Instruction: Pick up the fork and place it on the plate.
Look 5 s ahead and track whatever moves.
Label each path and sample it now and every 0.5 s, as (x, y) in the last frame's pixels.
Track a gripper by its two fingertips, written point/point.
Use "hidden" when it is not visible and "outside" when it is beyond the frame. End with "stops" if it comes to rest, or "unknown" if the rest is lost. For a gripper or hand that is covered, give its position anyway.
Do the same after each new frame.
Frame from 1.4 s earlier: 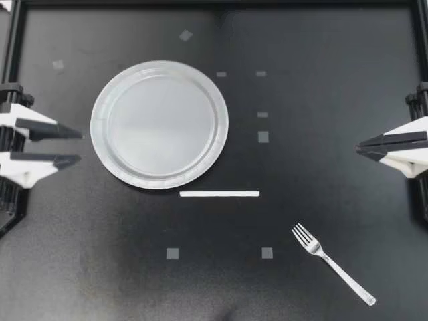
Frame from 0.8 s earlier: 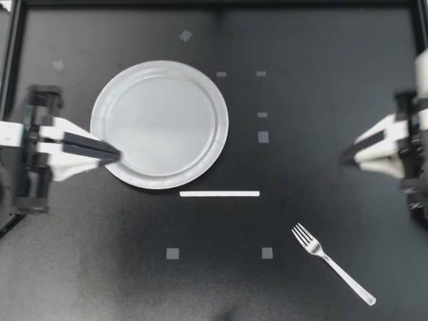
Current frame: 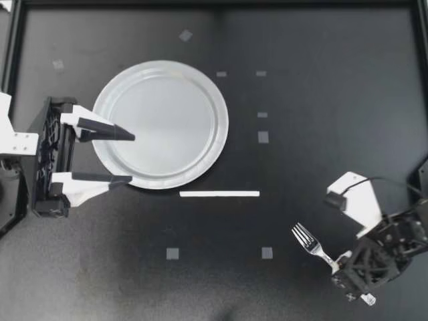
silver fork: (332, 262) (328, 265) (314, 262) (262, 206) (204, 147) (177, 126) (177, 126) (177, 126) (149, 146) (122, 167) (98, 182)
robot's left gripper: (126, 133)/(123, 181) (126, 133)/(123, 181) (125, 135)/(122, 183) (132, 134)/(130, 178) (163, 137)/(157, 173) (178, 136)/(175, 176) (178, 157)/(177, 164) (178, 160)/(177, 164) (171, 163)/(171, 167) (124, 186)/(124, 189) (66, 208)/(68, 210)
robot's right gripper: (333, 281)/(352, 261) (323, 278)/(342, 257) (325, 260)/(329, 255) (251, 200)/(251, 198) (201, 144)/(201, 142) (182, 126)/(182, 125) (183, 126)/(182, 125) (183, 127)/(182, 125) (190, 160)/(177, 104) (239, 164)/(228, 115) (239, 164)/(231, 118)

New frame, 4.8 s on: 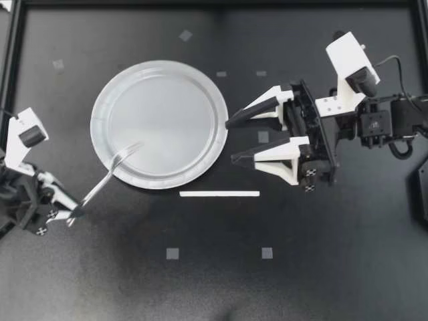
silver fork: (105, 179) (87, 186) (86, 187) (90, 187) (93, 186) (95, 187) stops
robot's left gripper: (80, 205)/(82, 208) (58, 210)/(60, 212) (53, 212)/(55, 215) (62, 209)/(64, 211) (63, 211)/(66, 214) (60, 204)/(79, 221) (88, 193)/(103, 213) (132, 151)/(132, 187) (144, 152)/(138, 192) stops
robot's right gripper: (242, 162)/(234, 115) (236, 166)/(229, 120) (237, 168)/(228, 123) (242, 170)/(233, 126) (242, 169)/(233, 125) (242, 169)/(233, 126) (244, 171)/(233, 127) (248, 177)/(236, 121) (237, 180)/(227, 125) (235, 183)/(224, 128) (235, 183)/(224, 128)

